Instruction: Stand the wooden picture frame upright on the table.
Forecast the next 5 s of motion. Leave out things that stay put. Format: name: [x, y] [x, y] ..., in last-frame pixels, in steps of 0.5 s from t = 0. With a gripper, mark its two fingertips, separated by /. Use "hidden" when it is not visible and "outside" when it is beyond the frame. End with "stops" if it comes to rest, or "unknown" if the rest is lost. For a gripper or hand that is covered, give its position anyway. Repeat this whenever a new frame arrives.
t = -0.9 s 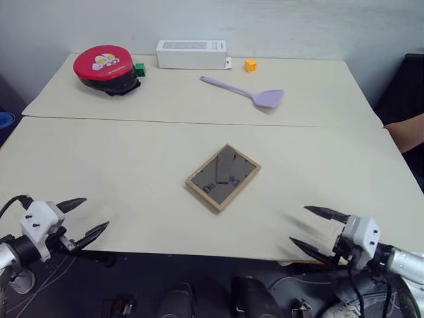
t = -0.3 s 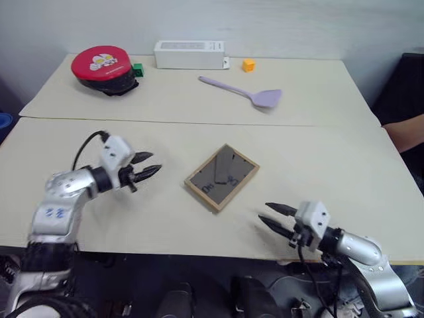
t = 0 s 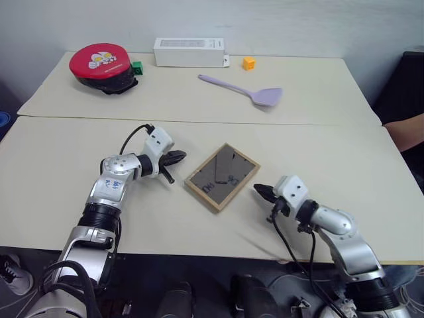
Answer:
wooden picture frame: [223, 178] [222, 181] [225, 185] [225, 185] [223, 184] [223, 181] [229, 166] [225, 161] [222, 165] [216, 165] [216, 182]
left gripper: [185, 153]/[186, 155] [199, 176]/[199, 178] [178, 190]/[182, 193] [200, 191]/[203, 190] [211, 196]/[217, 191] [215, 195]/[219, 193] [215, 181]/[219, 185] [211, 178]/[215, 182] [208, 182]/[212, 186] [200, 185]/[203, 184] [201, 193]/[205, 191]
right gripper: [254, 185]/[254, 187] [248, 178]/[248, 180] [254, 176]/[253, 178] [250, 189]/[250, 191] [246, 191]/[246, 194] [246, 193]/[246, 195] [247, 165]/[239, 189] [232, 155]/[219, 184] [234, 165]/[226, 199] [260, 145]/[251, 182] [245, 157]/[245, 186]

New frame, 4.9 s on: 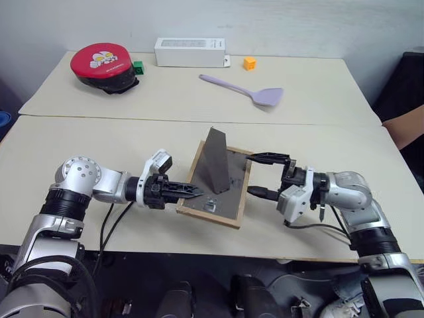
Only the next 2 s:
wooden picture frame: [215, 184] [218, 177] [232, 155] [248, 137] [240, 152]
left gripper: [200, 194]/[204, 193] [203, 187]/[207, 183] [181, 170]/[188, 171] [154, 155]/[163, 175] [167, 164]/[176, 192]
right gripper: [246, 157]/[246, 189] [240, 155]/[241, 175] [241, 151]/[240, 161] [246, 157]/[242, 162] [243, 170]/[240, 176]

